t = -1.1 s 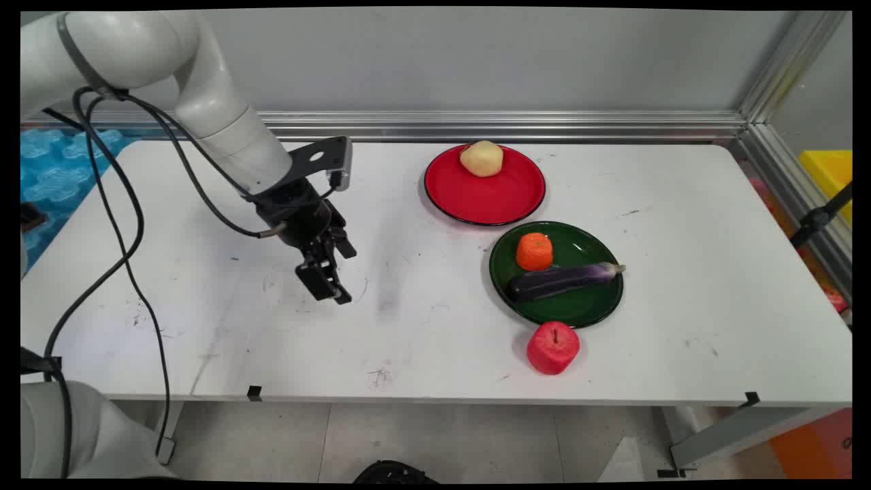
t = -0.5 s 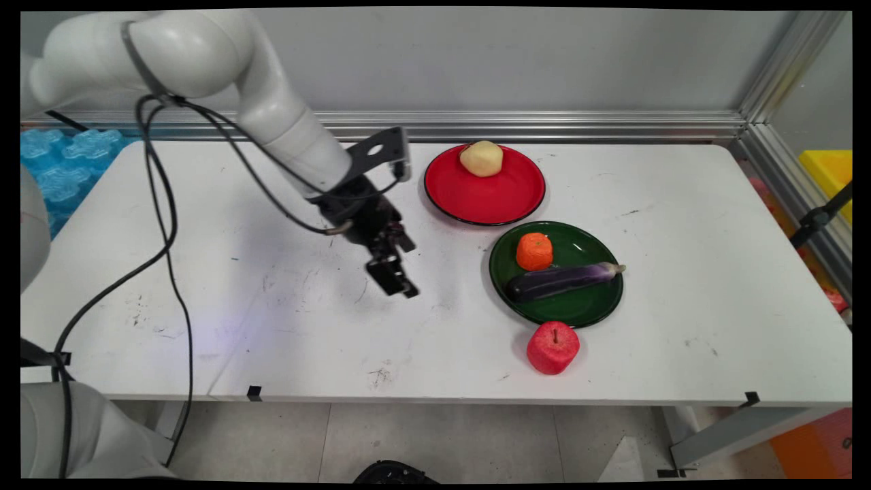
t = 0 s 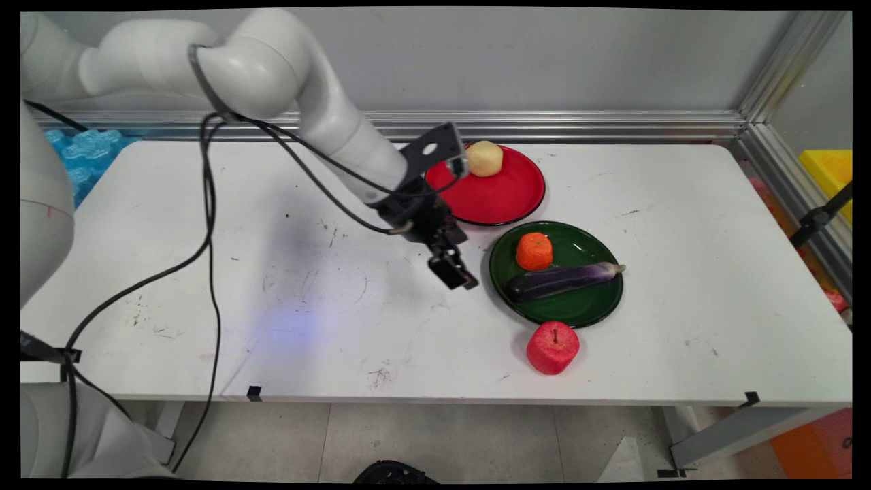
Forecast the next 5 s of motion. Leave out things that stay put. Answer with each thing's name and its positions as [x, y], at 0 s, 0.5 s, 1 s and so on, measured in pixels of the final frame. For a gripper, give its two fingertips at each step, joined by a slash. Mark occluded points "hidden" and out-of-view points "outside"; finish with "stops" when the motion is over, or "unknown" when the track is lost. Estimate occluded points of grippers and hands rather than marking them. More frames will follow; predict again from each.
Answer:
purple eggplant: [561, 280] [561, 280] [561, 280] [561, 280] [562, 281] [568, 278] [572, 259] [555, 223] [527, 196] [509, 184] [498, 181]
robot gripper: [472, 284]/[463, 238] [512, 291]/[500, 246] [528, 294]/[516, 255] [536, 301]/[523, 264] [533, 300]/[523, 271] [533, 293]/[527, 273] [535, 273]/[530, 253] [520, 236]/[514, 217] [495, 208]/[490, 189] [479, 194]/[475, 177] [469, 190]/[466, 174]

